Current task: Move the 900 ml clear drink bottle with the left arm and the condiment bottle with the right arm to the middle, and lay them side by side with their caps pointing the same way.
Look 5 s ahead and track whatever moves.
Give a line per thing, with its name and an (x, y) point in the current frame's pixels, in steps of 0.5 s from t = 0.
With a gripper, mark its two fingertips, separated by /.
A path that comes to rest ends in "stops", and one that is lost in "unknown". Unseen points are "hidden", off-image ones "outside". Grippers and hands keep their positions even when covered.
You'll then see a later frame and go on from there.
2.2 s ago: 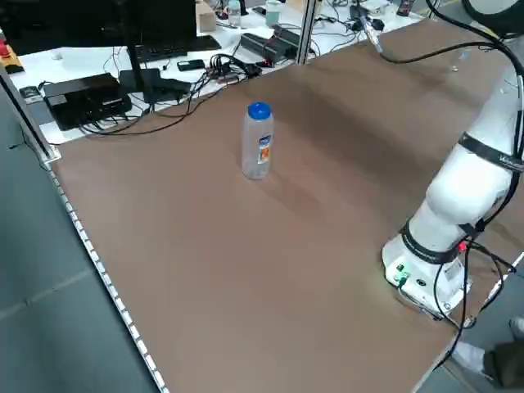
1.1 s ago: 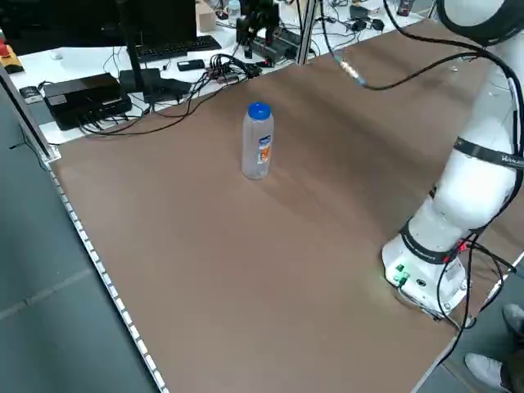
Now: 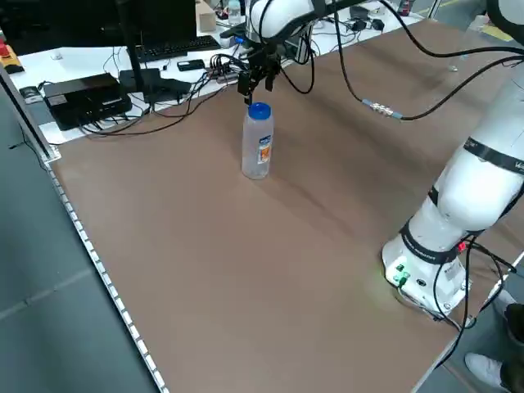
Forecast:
clear drink bottle with blue cap: (258, 141) (258, 141) (258, 141) (258, 141) (259, 141) (260, 140) (266, 133) (284, 114) (323, 88) (333, 76) (340, 73)
left gripper: (248, 105)/(269, 91) (245, 111)/(267, 96) (243, 115)/(265, 101) (247, 115)/(267, 103) (249, 116)/(267, 103) (251, 116)/(268, 104) (259, 109)/(275, 96) (281, 88)/(294, 76) (325, 64)/(331, 52) (339, 54)/(336, 42) (348, 51)/(340, 40)
right gripper: outside outside (483, 15)/(499, 13) (482, 15)/(498, 15) (482, 15)/(498, 16) (482, 15)/(498, 16) (482, 15)/(498, 16) (482, 15)/(496, 18) (479, 18)/(494, 22) (476, 18)/(491, 24) (474, 18)/(489, 25)

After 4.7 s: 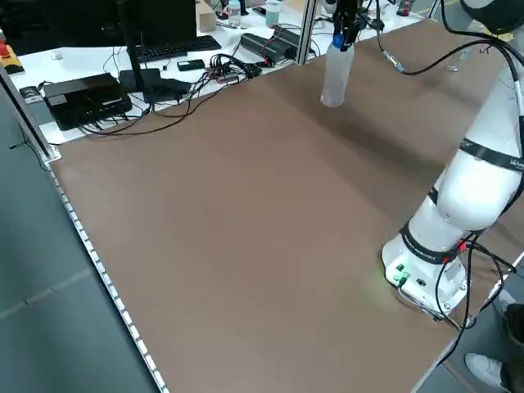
clear drink bottle with blue cap: (337, 71) (341, 73) (345, 76) (347, 78) (346, 79) (345, 81) (343, 80) (341, 79) (340, 79) stops
slim clear condiment bottle with white cap: (466, 44) (466, 44) (466, 44) (466, 44) (466, 44) (466, 44) (465, 44) (465, 44) (461, 43) (448, 41) (430, 44)
left gripper: (345, 50)/(338, 38) (349, 52)/(341, 41) (354, 54)/(343, 44) (357, 56)/(344, 46) (357, 57)/(343, 47) (357, 58)/(341, 49) (356, 58)/(341, 49) (355, 58)/(340, 49) (354, 58)/(339, 48) (356, 57)/(336, 47) (355, 52)/(336, 42)
right gripper: (475, 18)/(490, 25) (474, 18)/(489, 25) (474, 18)/(488, 25) (473, 18)/(487, 24) (474, 18)/(486, 24) (474, 19)/(486, 24) (473, 19)/(485, 23) (472, 18)/(484, 23) (469, 18)/(480, 23) (455, 15)/(466, 21) (437, 18)/(448, 23)

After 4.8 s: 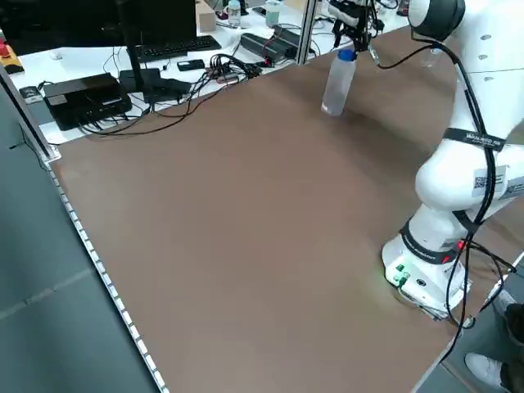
slim clear condiment bottle with white cap: (440, 40) (416, 50) (396, 59) (397, 66) (394, 70) stops
left gripper: (358, 56)/(335, 47) (351, 46)/(337, 36) (342, 38)/(339, 27) (327, 34)/(341, 28) (331, 36)/(351, 34) (333, 42)/(356, 41) (333, 49)/(357, 50) (334, 54)/(358, 54) (337, 56)/(357, 55) (336, 55)/(355, 51) (335, 53)/(351, 47)
right gripper: (446, 14)/(458, 20) (422, 23)/(433, 28) (403, 32)/(413, 36) (401, 39)/(412, 43) (399, 42)/(410, 45) (396, 41)/(411, 44) (393, 38)/(413, 41) (394, 34)/(416, 37) (399, 29)/(419, 32) stops

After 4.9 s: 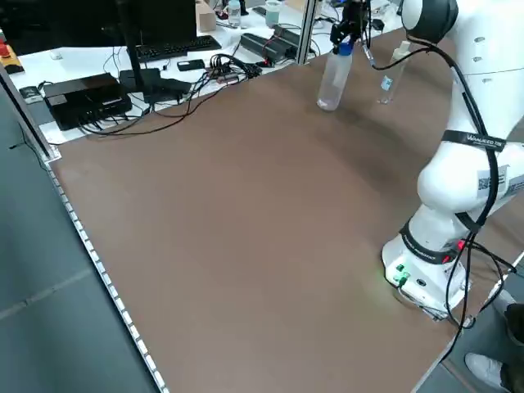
slim clear condiment bottle with white cap: (393, 72) (393, 72) (393, 72) (393, 72) (393, 72) (393, 71) (391, 70) (388, 68) (384, 65) (382, 65) (381, 68)
left gripper: (335, 53)/(351, 46) (335, 52)/(349, 50) (335, 50)/(347, 54) (335, 49)/(346, 58) (336, 41)/(346, 52) (337, 33)/(346, 46) (338, 29)/(346, 42) outside outside outside outside
right gripper: (403, 29)/(423, 32) (400, 33)/(420, 36) (398, 37)/(418, 40) (395, 41)/(416, 43) (396, 43)/(413, 45) (397, 45)/(411, 47) (397, 45)/(407, 46) (395, 42)/(402, 39) (394, 40)/(397, 32) (391, 41)/(395, 32) (389, 46)/(393, 35)

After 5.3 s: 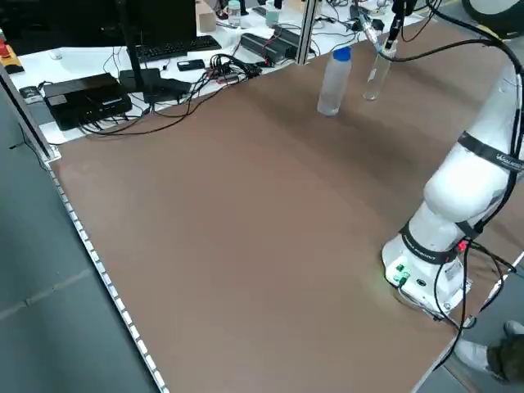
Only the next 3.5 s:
right gripper: (387, 48)/(392, 38) (389, 41)/(395, 30) (391, 33)/(398, 23) outside outside outside outside outside

